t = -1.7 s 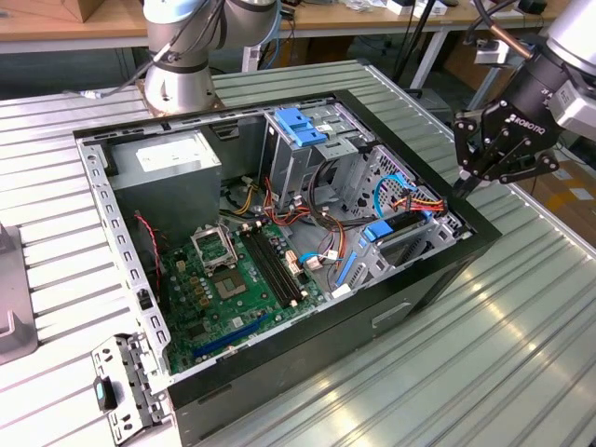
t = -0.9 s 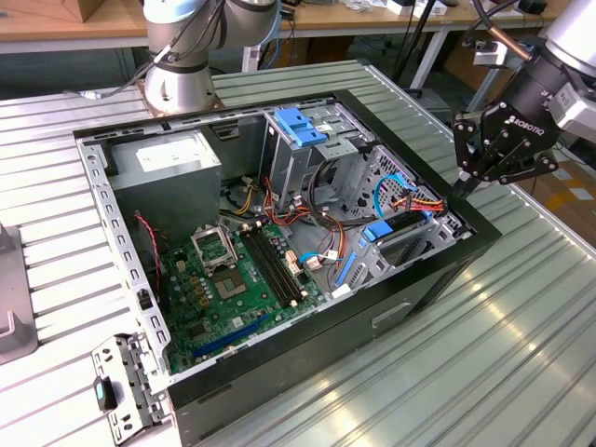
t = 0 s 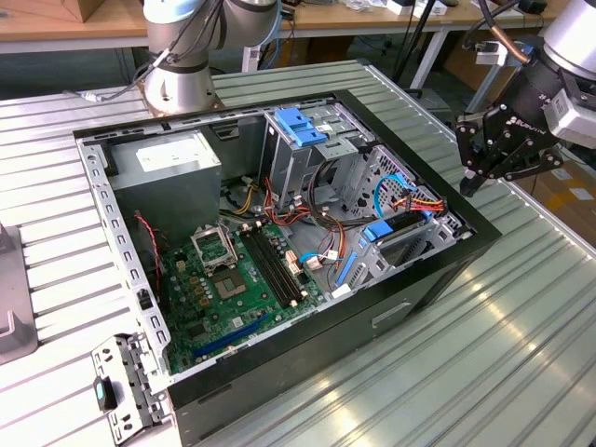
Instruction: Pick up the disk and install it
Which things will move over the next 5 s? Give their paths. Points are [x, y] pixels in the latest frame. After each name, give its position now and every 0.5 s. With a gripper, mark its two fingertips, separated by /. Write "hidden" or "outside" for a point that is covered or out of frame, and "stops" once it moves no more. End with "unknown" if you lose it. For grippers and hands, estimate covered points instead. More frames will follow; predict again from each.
gripper: [467, 187]/[467, 188] [467, 188]/[467, 188] [464, 190]/[464, 190] [460, 192]/[460, 192] [457, 195]/[457, 195] [454, 195]/[455, 195] [453, 196]/[453, 196] [453, 196]/[453, 196] [445, 193]/[460, 198] [441, 192]/[464, 199] [440, 193]/[463, 200]

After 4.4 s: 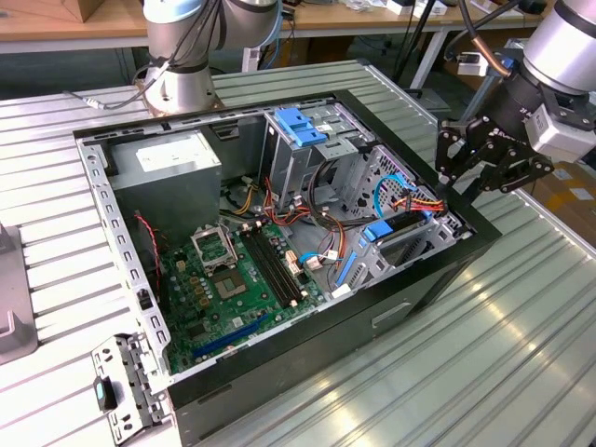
gripper: [441, 192]/[464, 199] [440, 193]/[463, 200] [439, 195]/[462, 202] [439, 197]/[462, 204] [436, 200]/[459, 207] [435, 201]/[458, 208] [435, 202]/[458, 208] [442, 204]/[450, 207] stops

